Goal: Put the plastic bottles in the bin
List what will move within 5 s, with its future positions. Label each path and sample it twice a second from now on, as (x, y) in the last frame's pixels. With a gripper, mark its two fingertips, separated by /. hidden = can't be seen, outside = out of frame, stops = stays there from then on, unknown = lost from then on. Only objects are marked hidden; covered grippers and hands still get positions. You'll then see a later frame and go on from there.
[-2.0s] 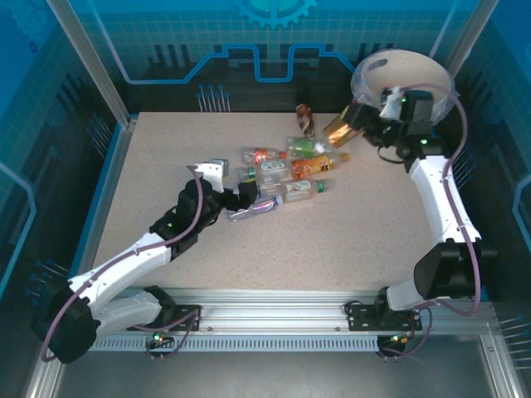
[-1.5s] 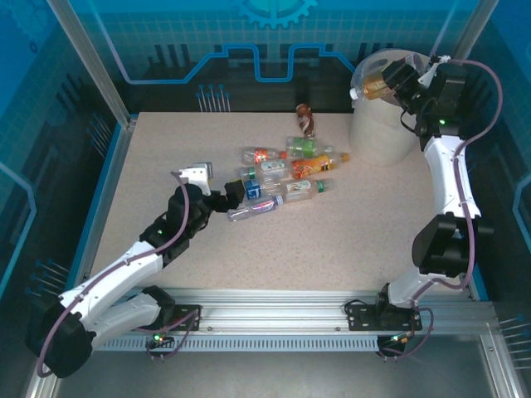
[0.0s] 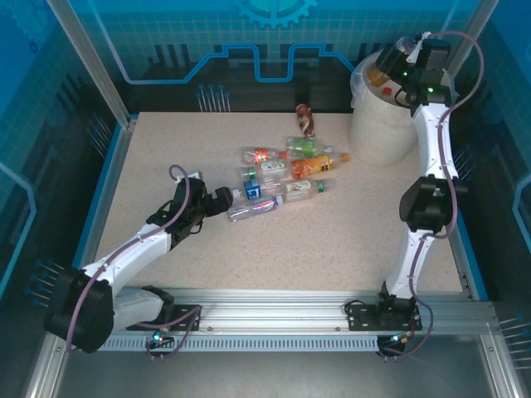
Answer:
gold-label bottle: (388, 65) (384, 77) (380, 89) (377, 96) stops
clear bottle with purple label: (255, 207) (255, 207) (255, 207) (255, 208) (257, 210) (259, 212) (265, 213) (265, 213) (268, 188) (276, 164) (283, 155)
robot's left gripper: (198, 202)/(225, 194) (209, 203)/(233, 195) (215, 201)/(239, 194) (227, 198)/(249, 191) (231, 205)/(252, 200) (237, 215)/(259, 214) (239, 225)/(259, 233) (244, 226)/(256, 232) (252, 213)/(264, 218) (271, 185)/(281, 186) (277, 183)/(285, 184)
robot's right gripper: (382, 57)/(397, 66) (365, 68)/(386, 75) (361, 68)/(387, 77) (364, 67)/(393, 74) (351, 117)/(377, 120) (332, 142)/(355, 146) (335, 140)/(358, 144) (336, 139)/(360, 143) (328, 141)/(351, 145) (299, 141)/(315, 139) (281, 148)/(291, 143)

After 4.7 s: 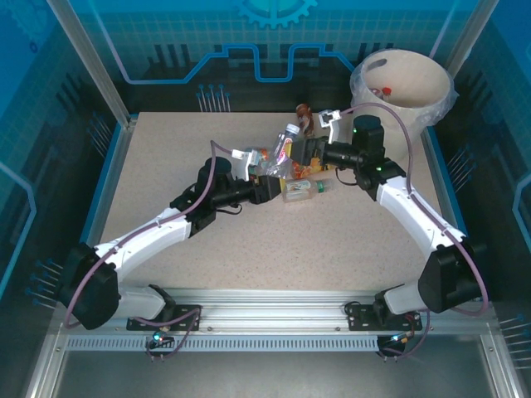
clear bottle with purple label: (281, 155) (284, 154) (284, 152) (286, 152) (306, 144) (349, 100) (388, 80) (416, 88) hidden hidden hidden
robot's left gripper: (275, 182)/(284, 183) (278, 182)/(286, 183) (280, 180)/(288, 181) (273, 185)/(289, 185) (252, 178)/(274, 177) (223, 184)/(246, 179) (219, 191)/(243, 184) (218, 193)/(241, 184) (218, 197)/(243, 190) (222, 189)/(248, 187) (229, 185)/(254, 186)
robot's right gripper: (286, 147)/(301, 144) (276, 151)/(285, 146) (277, 149)/(282, 146) (277, 150)/(283, 148) (297, 140)/(306, 139) (348, 91)/(360, 93) (397, 56)/(409, 62) (436, 66)/(446, 76) (434, 70)/(449, 80) (431, 64)/(455, 77) (419, 73)/(449, 89)

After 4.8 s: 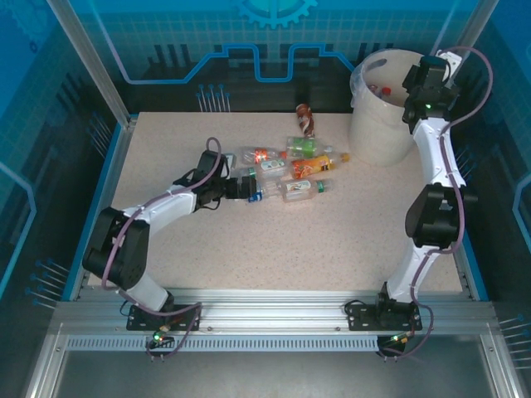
clear bottle with blue label: (260, 192) (260, 192) (260, 192) (262, 191) (266, 190) (270, 188) (268, 183) (266, 169) (275, 158) (277, 152) (278, 151)
robot's left gripper: (226, 187)/(252, 186) (233, 183)/(257, 185) (237, 186)/(260, 187) (238, 187)/(261, 190) (255, 200)/(276, 211) (255, 204)/(270, 211) (253, 206)/(268, 211) (260, 186)/(272, 188) (273, 177)/(281, 177) (278, 172)/(285, 171) (279, 172)/(285, 171)
robot's right gripper: (421, 74)/(448, 88) (417, 78)/(449, 93) (383, 131)/(411, 141) (352, 148)/(375, 151) (344, 148)/(368, 148) (339, 150)/(364, 149) (332, 154)/(357, 150) (316, 160)/(335, 154) (294, 151)/(310, 148) (272, 143)/(287, 145) (268, 143)/(276, 145)

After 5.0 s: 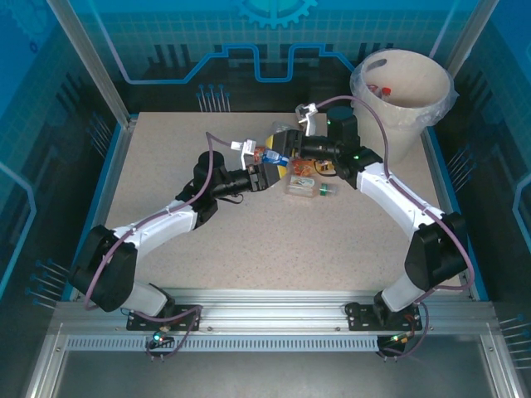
clear bottle with blue label: (278, 151) (311, 134) (356, 106) (399, 85) (413, 81) (408, 89) (404, 95) (407, 100) stops
robot's left gripper: (279, 172)/(285, 171) (258, 170)/(275, 168) (223, 174)/(245, 167) (212, 182)/(236, 172) (210, 185)/(234, 175) (208, 187)/(232, 178) (208, 189)/(232, 180) (207, 190)/(232, 181) (211, 193)/(236, 184) (234, 181)/(258, 176) (242, 169)/(264, 172)
robot's right gripper: (268, 143)/(276, 145) (287, 135)/(296, 138) (359, 89)/(369, 96) (405, 67)/(414, 79) (422, 64)/(430, 76) (413, 72)/(425, 82) (401, 70)/(422, 83) (403, 63)/(432, 78) (388, 100)/(418, 110) (368, 140)/(394, 146) (365, 141)/(391, 147)

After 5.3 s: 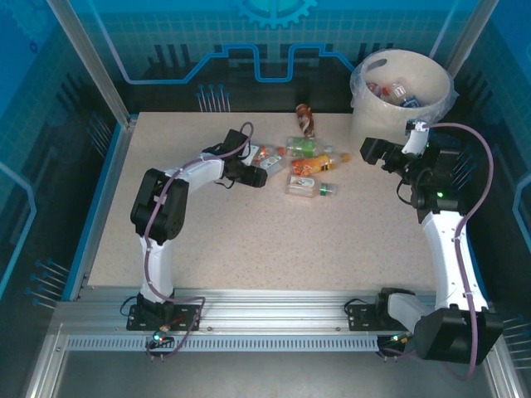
clear bottle with green neck band: (266, 168) (264, 168) (263, 168) (283, 161) (294, 156) (297, 155) (302, 154) (309, 152) (344, 123) (378, 90) (400, 76)
clear bottle with red label and cap: (261, 153) (254, 148) (247, 144) stops
robot's left gripper: (244, 176)/(262, 181) (247, 184)/(257, 187) (247, 188)/(256, 190) (267, 183)/(276, 187) (278, 176)/(288, 182) (284, 175)/(293, 182) (282, 174)/(298, 185) (263, 166)/(288, 178) (229, 171)/(257, 176) (224, 174)/(252, 176) (224, 178)/(251, 178)
robot's right gripper: (365, 141)/(391, 147) (365, 141)/(391, 147) (364, 140)/(388, 146) (331, 138)/(353, 143) (301, 143)/(321, 148) (293, 141)/(306, 145) (292, 144)/(301, 146) (304, 136)/(314, 139) (347, 104)/(356, 111) (391, 68)/(396, 81) (420, 65)/(419, 81)

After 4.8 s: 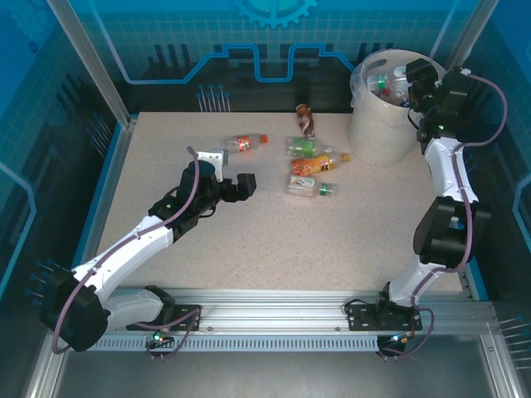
clear bottle with green neck band: (397, 81) (404, 67) (401, 70) (398, 73) (397, 78) (398, 88) (399, 95) stops
robot's left gripper: (223, 176)/(251, 177) (224, 183)/(251, 182) (225, 187)/(252, 185) (224, 190)/(250, 188) (223, 191)/(250, 188) (221, 191)/(248, 187) (219, 190)/(245, 185) (216, 189)/(242, 182) stops
robot's right gripper: (411, 64)/(413, 79) (422, 59)/(420, 76) (418, 53)/(416, 75) (408, 43)/(412, 72) (396, 39)/(416, 65) (329, 121)/(356, 112) (289, 188)/(299, 163) (287, 201)/(290, 177) (288, 204)/(288, 181) (291, 206)/(289, 183) (297, 202)/(294, 186)

